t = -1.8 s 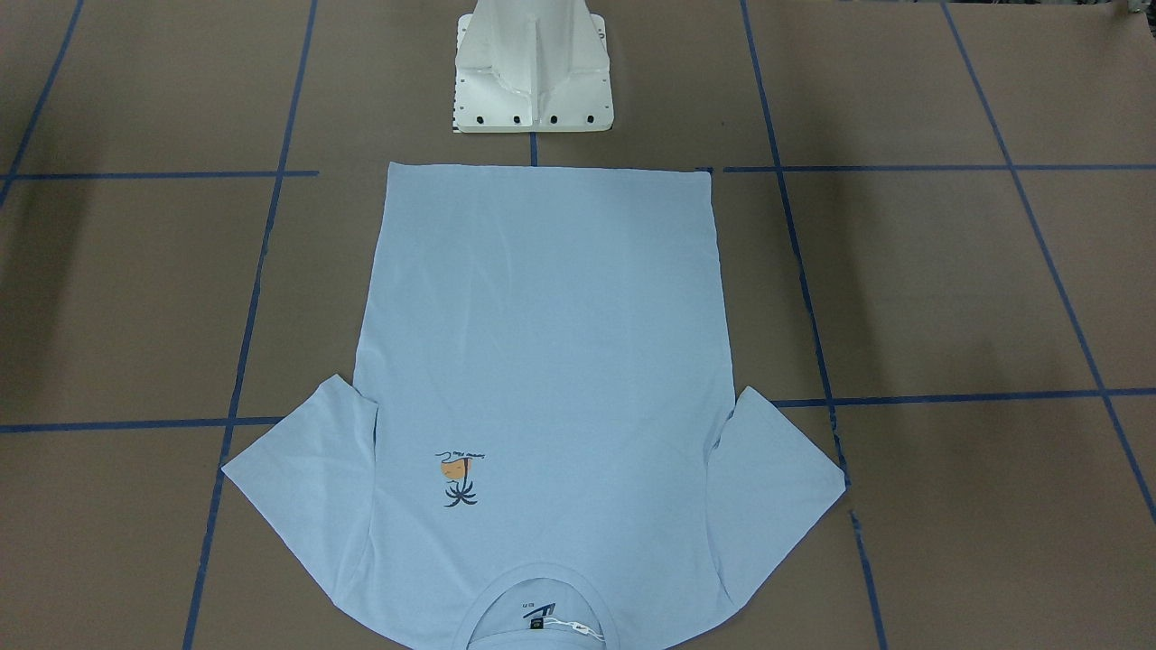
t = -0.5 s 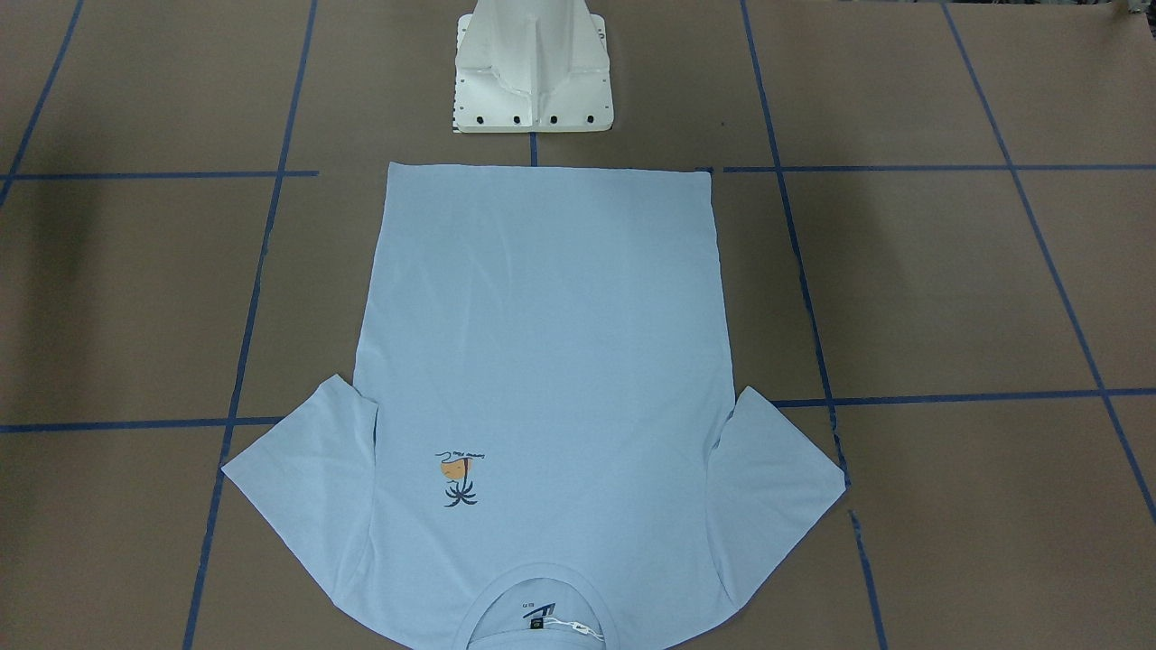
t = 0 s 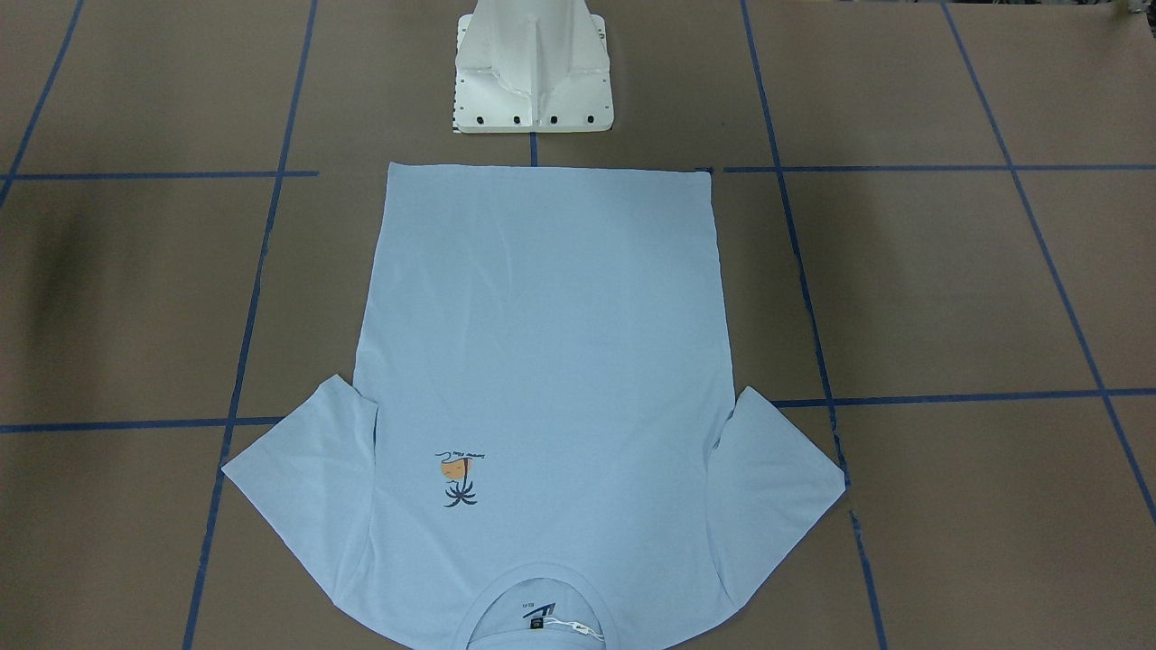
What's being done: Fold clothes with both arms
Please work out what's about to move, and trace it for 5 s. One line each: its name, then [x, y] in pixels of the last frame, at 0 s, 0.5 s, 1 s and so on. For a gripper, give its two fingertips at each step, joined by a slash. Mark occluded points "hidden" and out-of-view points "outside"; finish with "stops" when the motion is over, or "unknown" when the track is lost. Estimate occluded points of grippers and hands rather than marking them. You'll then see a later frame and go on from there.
robot's right gripper: outside [111, 450]/[23, 465] [233, 473]/[194, 476] [248, 476]/[217, 478] [249, 476]/[221, 478] [251, 476]/[220, 478] [241, 477]/[235, 478] [273, 482]/[272, 482] [386, 461]/[386, 461] [444, 437]/[444, 437] [450, 449]/[449, 449]

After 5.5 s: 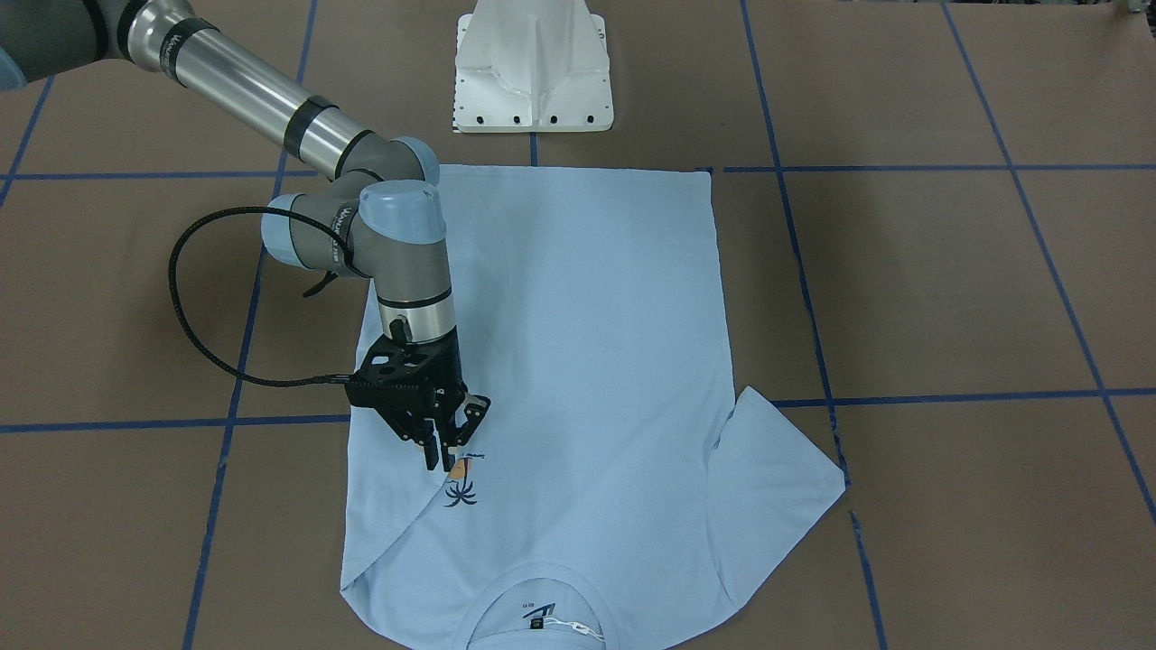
robot's left gripper: outside outside outside outside/[1127, 344] [1002, 426]/[959, 422] [915, 468]/[884, 468] [870, 484]/[845, 484] [852, 479]/[828, 479] [850, 479]/[828, 479] [839, 477]/[829, 477] [806, 484]/[805, 484]
robot's right gripper: [446, 469]/[440, 468] [448, 497]/[380, 491] [278, 535]/[179, 551] [38, 514]/outside outside stops

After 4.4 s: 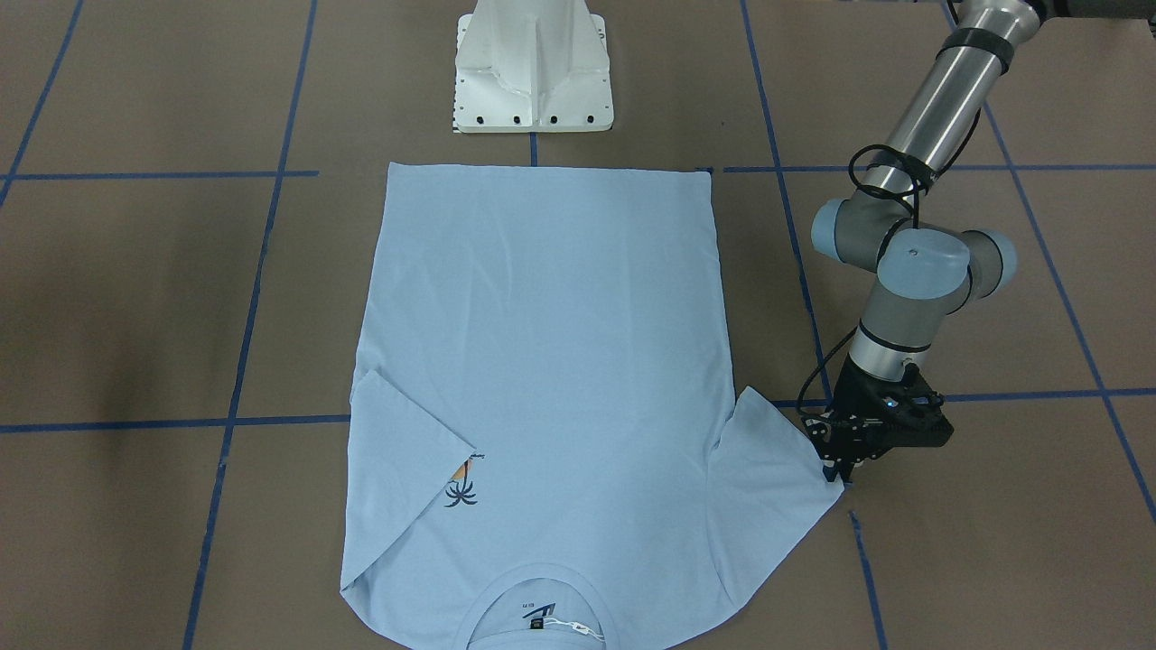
robot's left gripper: [842, 477]/[826, 477] [817, 482]/[816, 482] [752, 483]/[750, 483] [691, 466]/[690, 466] [668, 464]/[667, 464] [681, 463]/[649, 465] [708, 416]/[640, 410] [734, 327]/[667, 315] [754, 224]/[696, 212] [727, 193]/[696, 192] [719, 182]/[690, 184]
robot's right gripper: outside outside outside outside outside [3, 491]/outside [143, 412]/[54, 425] [310, 253]/[247, 250] [389, 171]/[343, 165] [395, 164]/[356, 155] [398, 162]/[357, 154]

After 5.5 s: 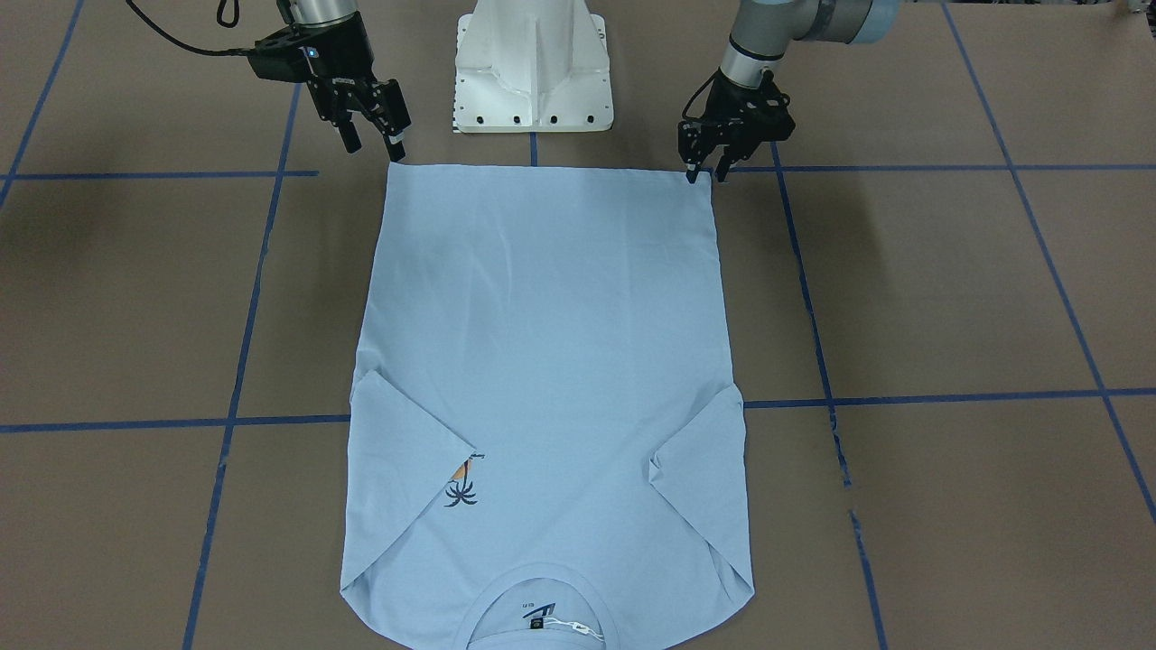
light blue T-shirt: [547, 412] [547, 412] [547, 412] [547, 412] [546, 413] [546, 413] [546, 413] [546, 413] [546, 413] [548, 392] [552, 349]
robot's left gripper: [716, 182]/[690, 183] [711, 182]/[691, 183] [706, 181]/[692, 182] [696, 179]/[696, 179] [682, 175]/[682, 175] [678, 173]/[677, 173] [677, 173]/[677, 173] [677, 172]/[677, 172] [676, 171]/[676, 171] [670, 142]/[670, 142] [693, 20]/[693, 20]
robot's right gripper: [399, 162]/[358, 155] [399, 162]/[358, 154] [400, 163]/[359, 155] [406, 162]/[365, 153] [409, 159]/[376, 150] [405, 164]/[378, 156] [400, 169]/[378, 162] [397, 174]/[378, 168] [394, 173]/[392, 172] [394, 153]/[394, 153] [370, 60]/[369, 60]

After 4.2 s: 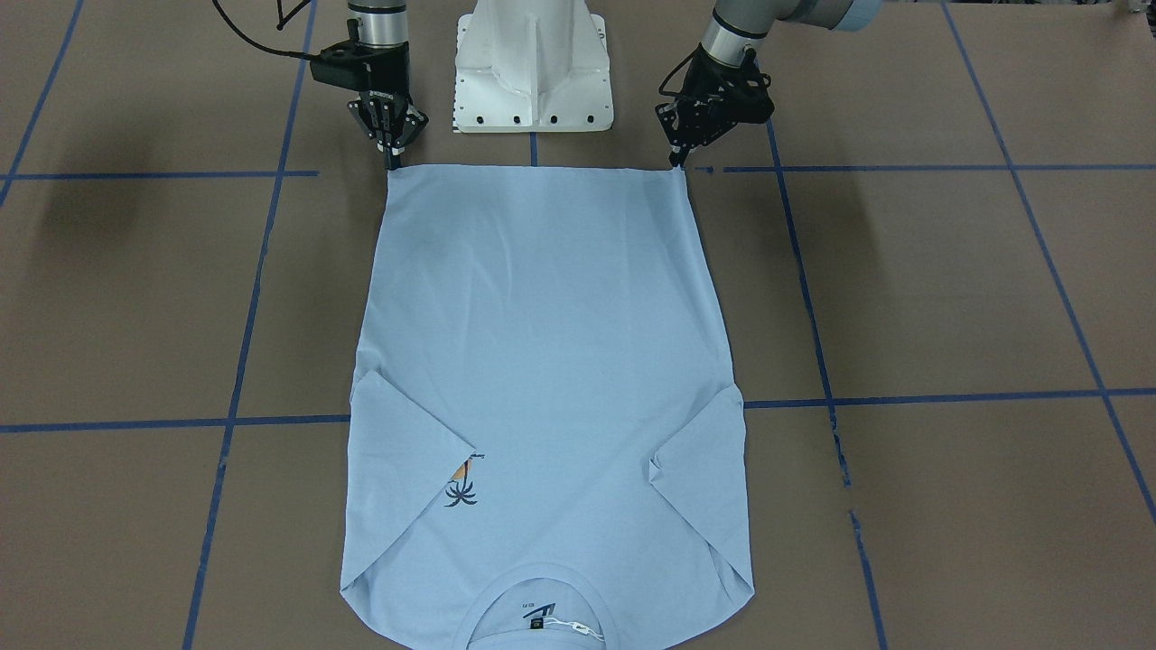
light blue T-shirt: [546, 413] [550, 371] [555, 328] [560, 307] [567, 347] [575, 385] stops
robot's left gripper: [674, 167]/[674, 167] [676, 75]/[676, 75] [703, 17]/[703, 17] [740, 122]/[740, 122] [773, 251]/[773, 251] [781, 391]/[780, 391] [780, 448]/[780, 448] [788, 442]/[762, 442] [808, 361]/[742, 352] [773, 277]/[718, 272] [741, 273]/[716, 272]
robot's right gripper: [394, 171]/[394, 171] [383, 100]/[383, 100] [366, 59]/[365, 59] [343, 139]/[343, 138] [349, 295]/[348, 295] [383, 428]/[383, 428] [387, 469]/[386, 469] [395, 477]/[372, 466] [400, 461]/[334, 442] [396, 454]/[325, 435] [393, 454]/[323, 435]

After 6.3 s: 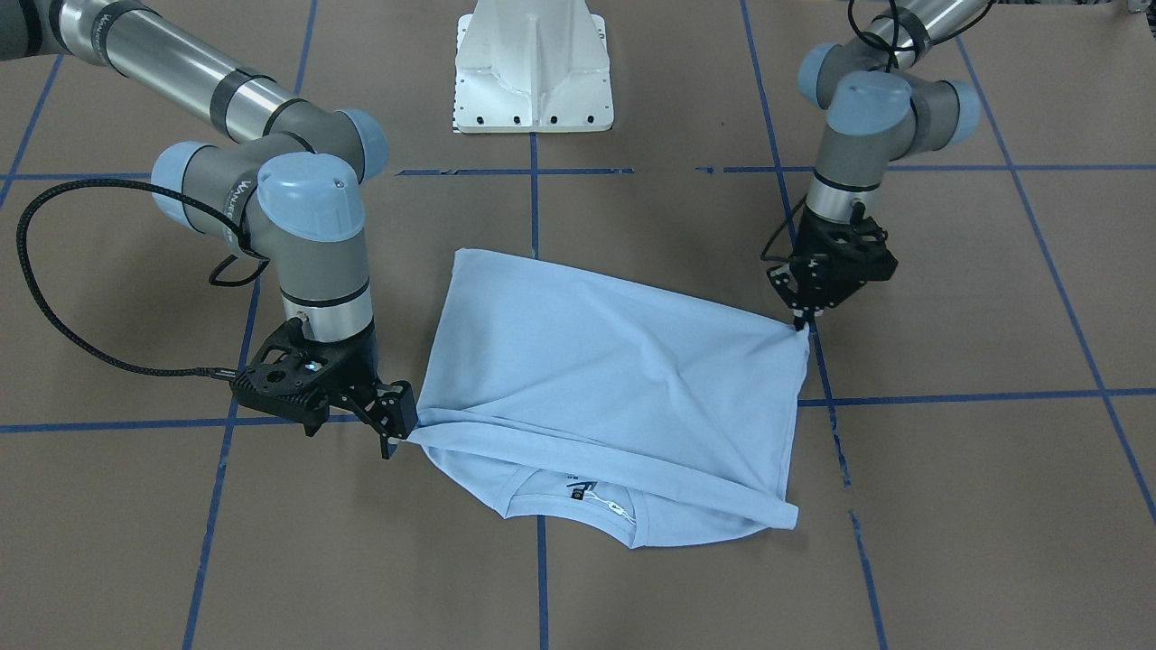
light blue T-shirt: [614, 404] [666, 441] [708, 470] stops
robot's left gripper: [803, 331]/[801, 332] [892, 474]/[891, 474] [945, 562]/[943, 562] [963, 519]/[902, 509] [968, 499]/[888, 483] stops
robot's right gripper: [388, 454]/[318, 434] [391, 453]/[321, 433] [403, 446]/[332, 428] [465, 445]/[398, 424] [542, 448]/[504, 434] [567, 435]/[532, 423] [566, 431]/[531, 420] [562, 429]/[533, 420] [559, 427]/[535, 419] [555, 425]/[540, 420] [550, 420]/[550, 420]

